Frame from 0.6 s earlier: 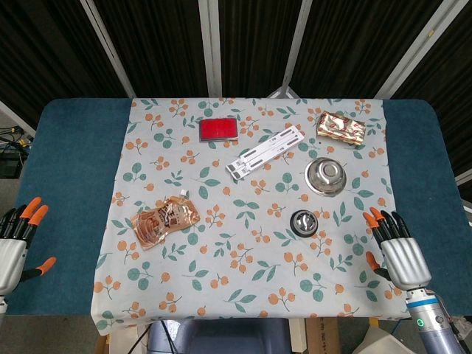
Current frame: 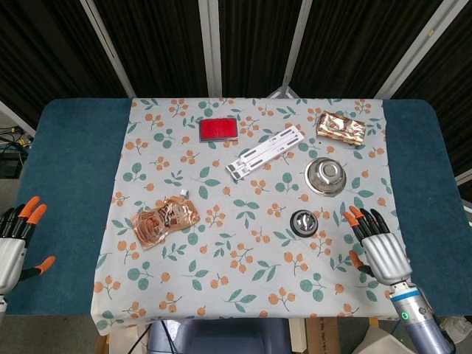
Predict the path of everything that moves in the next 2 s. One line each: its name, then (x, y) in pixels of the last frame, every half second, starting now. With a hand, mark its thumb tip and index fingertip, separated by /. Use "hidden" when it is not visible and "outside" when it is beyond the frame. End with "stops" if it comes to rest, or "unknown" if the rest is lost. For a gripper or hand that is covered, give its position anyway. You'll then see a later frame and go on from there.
right robot hand: (351, 251)/(345, 213) (325, 248)/(315, 211) (321, 248)/(310, 213) (322, 250)/(309, 219) (334, 235)/(326, 202)

